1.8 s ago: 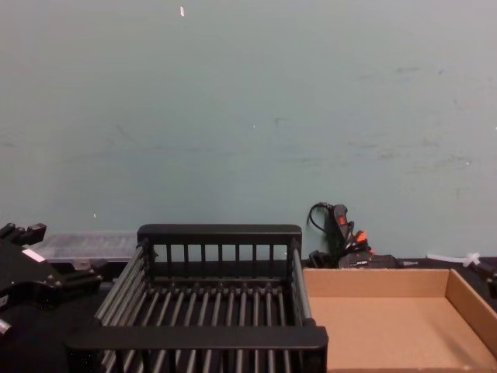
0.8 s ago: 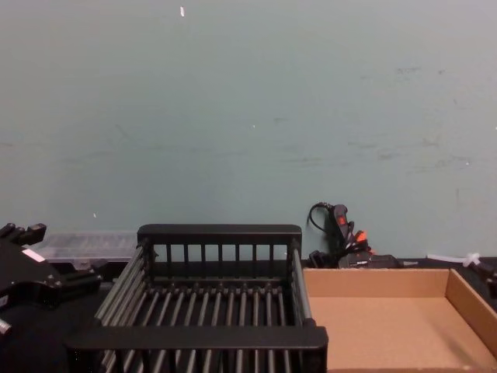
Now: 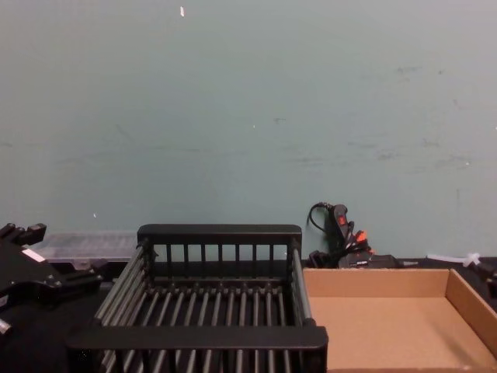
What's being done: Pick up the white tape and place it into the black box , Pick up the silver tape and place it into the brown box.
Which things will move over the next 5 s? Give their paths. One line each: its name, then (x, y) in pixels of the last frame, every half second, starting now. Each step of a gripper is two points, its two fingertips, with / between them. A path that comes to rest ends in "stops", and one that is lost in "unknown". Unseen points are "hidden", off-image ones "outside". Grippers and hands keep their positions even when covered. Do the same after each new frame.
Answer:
right gripper: (474, 268)/(495, 253) (476, 269)/(495, 254) (480, 270)/(495, 256) (470, 314)/(495, 292) outside outside outside outside outside outside outside

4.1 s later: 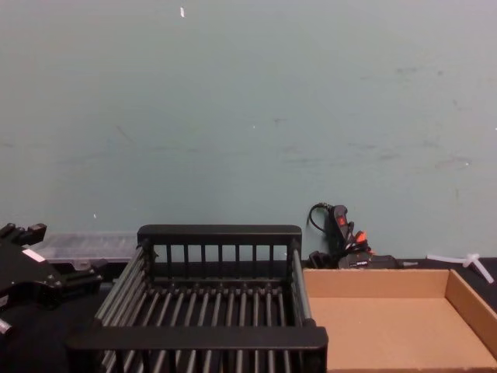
silver tape roll: hidden hidden hidden hidden (449, 332) (429, 282) (403, 272) (392, 293) (391, 317) (392, 326) (394, 329)
right gripper: outside outside outside outside (455, 309)/(460, 304) (436, 261)/(440, 258) (409, 254)/(414, 251) (397, 275)/(402, 273) (396, 299)/(401, 297) (394, 305)/(405, 300) (385, 307)/(416, 295)

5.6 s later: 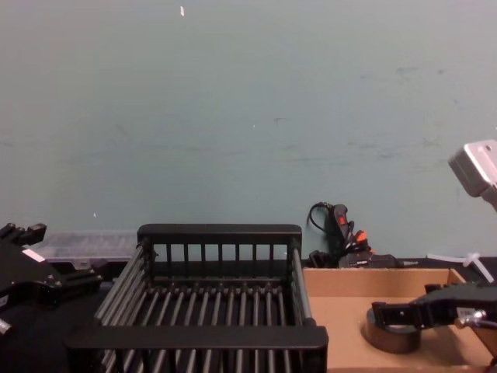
right gripper: (375, 311)/(427, 291) (377, 295)/(431, 276) (384, 253)/(439, 232) (396, 276)/(448, 240) (381, 370)/(430, 324) outside outside outside outside outside outside

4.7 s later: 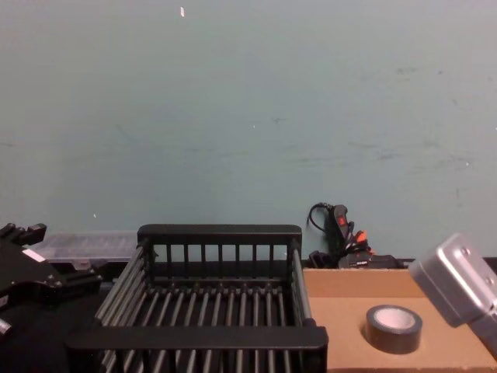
white tape roll: hidden hidden hidden hidden hidden (289, 371) (294, 343) (286, 293) (265, 263) (242, 246) (232, 263)
right gripper: outside outside outside outside outside (313, 368)/(318, 362) (312, 319)/(317, 314) (302, 260)/(306, 255) (283, 236)/(287, 232) (262, 226)/(266, 223) (252, 244)/(256, 241)

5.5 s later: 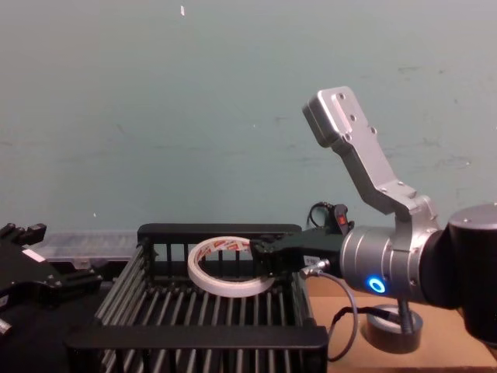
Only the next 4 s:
white tape roll: (232, 267) (234, 307) (235, 323) stops
right gripper: (252, 249)/(256, 246) (240, 252)/(268, 240) (231, 255)/(278, 236) (239, 245)/(293, 224) (293, 235)/(349, 215) (373, 229)/(432, 212) (405, 243)/(466, 226) (426, 260)/(489, 243) (425, 260)/(488, 242)

